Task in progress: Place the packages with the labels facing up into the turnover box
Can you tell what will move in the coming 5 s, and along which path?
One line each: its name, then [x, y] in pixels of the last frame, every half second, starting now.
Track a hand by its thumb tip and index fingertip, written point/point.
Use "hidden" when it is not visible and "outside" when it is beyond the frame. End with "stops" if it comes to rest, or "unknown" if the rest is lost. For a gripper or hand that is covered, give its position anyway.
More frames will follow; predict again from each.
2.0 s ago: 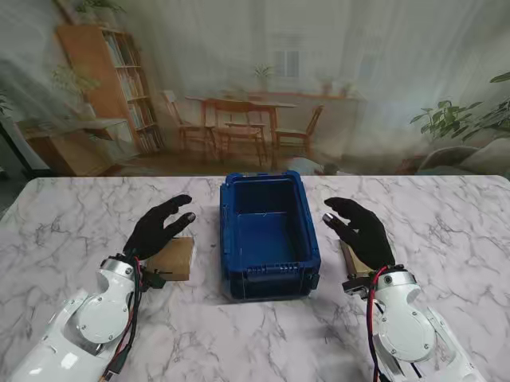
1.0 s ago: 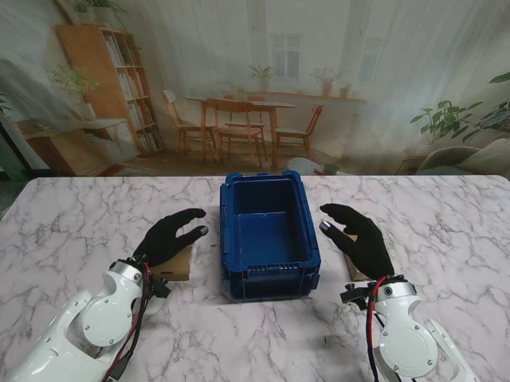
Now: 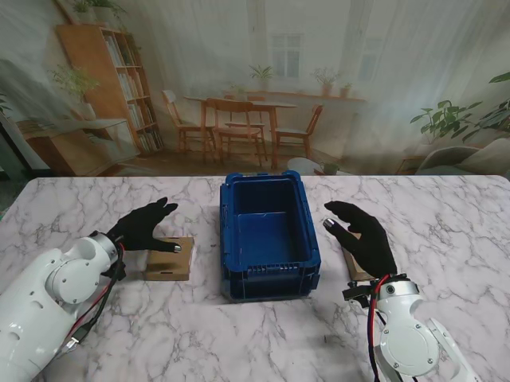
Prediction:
flat square cardboard package: [170, 259] [170, 259] [170, 259] [170, 259] [170, 259] [170, 259] [169, 258] [168, 258] [167, 257] [165, 255] [164, 249]
left black-gloved robot hand: [179, 248]/[177, 206] [175, 256]/[175, 211] [172, 265]/[176, 220] [175, 269]/[181, 224] [170, 273]/[178, 226] [160, 274]/[168, 227] [161, 276]/[168, 228] [160, 279]/[170, 231] [157, 283]/[170, 232] [154, 280]/[169, 230] [154, 274]/[167, 224]
right black-gloved robot hand: [326, 222]/[325, 205] [327, 222]/[326, 205] [327, 222]/[326, 205] [325, 222]/[325, 205] [323, 225]/[324, 207] [321, 227]/[324, 208] [321, 229]/[324, 208] [319, 234]/[324, 209] stops

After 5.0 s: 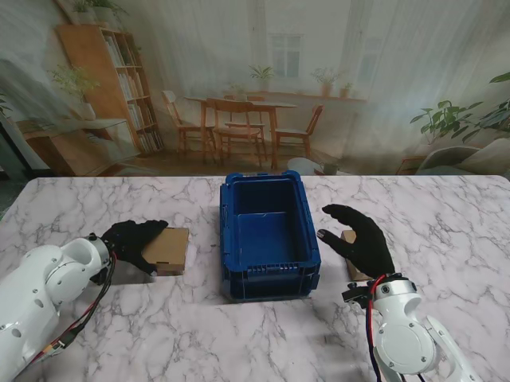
flat square cardboard package: [164, 249] [171, 216] [198, 185] [246, 189] [277, 193] [282, 199] [290, 205] [297, 204] [298, 195] [299, 189] [298, 184]
left black-gloved robot hand: [154, 274]/[167, 224] [161, 244]/[172, 191] [183, 216]/[199, 154] [228, 218]/[251, 156] [261, 221]/[282, 163] [266, 223]/[288, 170] [269, 218]/[291, 179] [266, 197]/[277, 161] [266, 209]/[276, 163] [276, 222]/[278, 162] [284, 224]/[279, 157]
right black-gloved robot hand: [319, 233]/[323, 208] [318, 233]/[321, 208] [312, 240]/[318, 205] [300, 247]/[308, 187] [291, 238]/[296, 175] [294, 226]/[289, 186] [291, 218]/[292, 190] [290, 207]/[302, 181] [290, 189]/[306, 166] [290, 177]/[310, 157] [289, 169]/[312, 152]

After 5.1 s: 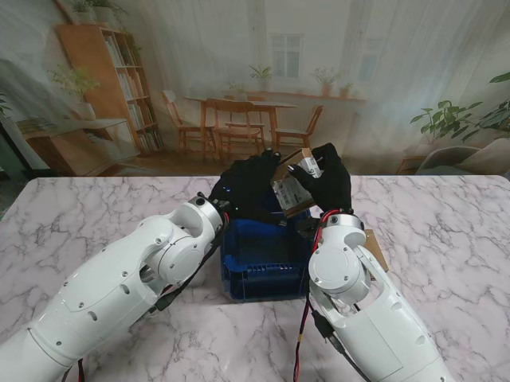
flat square cardboard package: [297, 183] [294, 185] [290, 189] [290, 195] [289, 198] [288, 190] [285, 194] stops
left black-gloved robot hand: [284, 224]/[279, 155] [288, 221]/[280, 150] [282, 224]/[282, 155] [277, 221]/[280, 154] [273, 221]/[279, 154] [273, 225]/[280, 154] [272, 224]/[283, 152] [271, 220]/[286, 157] [270, 219]/[287, 159] stops
right black-gloved robot hand: [289, 168]/[312, 151] [286, 172]/[311, 157] [284, 179]/[311, 162] [286, 187]/[311, 167] [288, 191]/[312, 170] [287, 183]/[313, 165] [284, 186]/[310, 168] [285, 188]/[313, 171] stops

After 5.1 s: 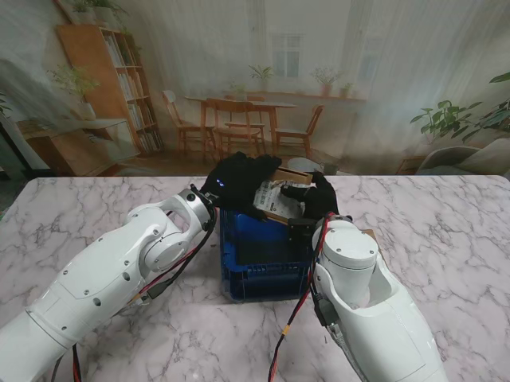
flat square cardboard package: [283, 196] [282, 196] [282, 197] [283, 197] [282, 197] [278, 195] [276, 195] [276, 193] [276, 192] [275, 196] [273, 201]
left black-gloved robot hand: [265, 220]/[280, 161] [270, 222]/[283, 159] [273, 227]/[287, 158] [273, 229]/[291, 161] [271, 227]/[290, 163] [269, 226]/[285, 163] [268, 225]/[281, 163] [269, 222]/[280, 163] [272, 219]/[280, 164] [274, 222]/[280, 170] [271, 227]/[278, 176]
right black-gloved robot hand: [282, 189]/[312, 174] [283, 187]/[313, 174] [282, 187]/[311, 175] [281, 187]/[311, 177] [283, 182]/[309, 177] [286, 171]/[302, 172] [301, 175]/[310, 166] [320, 187]/[328, 172] [338, 201]/[346, 183] [341, 207]/[349, 188] [340, 209]/[349, 191]

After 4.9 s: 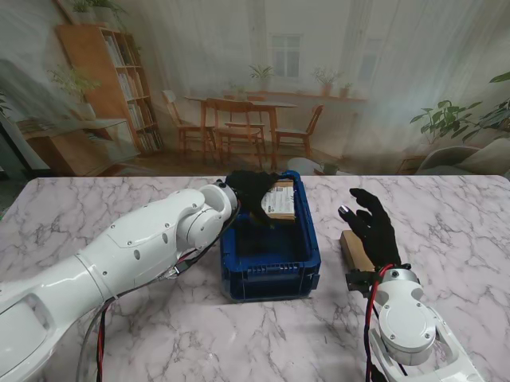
flat square cardboard package: [273, 201] [271, 204] [268, 212] [259, 228] stops
left black-gloved robot hand: [272, 227]/[279, 176] [268, 224]/[275, 179] [266, 219]/[273, 182] [275, 220]/[276, 182] [268, 203]/[271, 162] [241, 195]/[240, 157] [205, 209]/[199, 173] [193, 226]/[185, 194] [193, 227]/[186, 195] [195, 231]/[188, 199] [197, 232]/[190, 200]
right black-gloved robot hand: [341, 209]/[350, 191] [339, 209]/[348, 191] [339, 208]/[348, 191] [338, 208]/[347, 191] [338, 208]/[348, 191] [339, 207]/[349, 190] [340, 210]/[352, 191] [341, 222]/[360, 195] [349, 253]/[382, 219] [347, 263]/[384, 231] [346, 268]/[383, 239]

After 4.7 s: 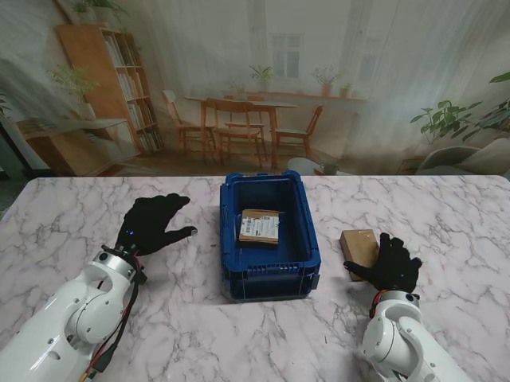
taped rectangular cardboard package: [363, 255] [363, 255] [363, 254] [365, 239] [361, 222] [323, 212] [288, 212] [274, 215] [269, 216] [267, 217] [268, 212]
left black-gloved robot hand: [196, 232]/[189, 200] [197, 233]/[190, 201] [198, 233]/[192, 201] [203, 223]/[198, 194] [210, 213]/[207, 185] [222, 209]/[226, 162] [229, 216]/[244, 159] [238, 227]/[260, 176] [247, 225]/[268, 193] [247, 225]/[267, 195] [250, 221]/[267, 192]
right black-gloved robot hand: [345, 264]/[383, 234] [347, 270]/[383, 242] [350, 272]/[383, 247] [353, 259]/[387, 230] [351, 244]/[385, 211] [318, 238]/[346, 198] [288, 238]/[310, 196] [274, 238]/[294, 196] [269, 238]/[288, 197] [267, 235]/[287, 198] [272, 223]/[286, 193]

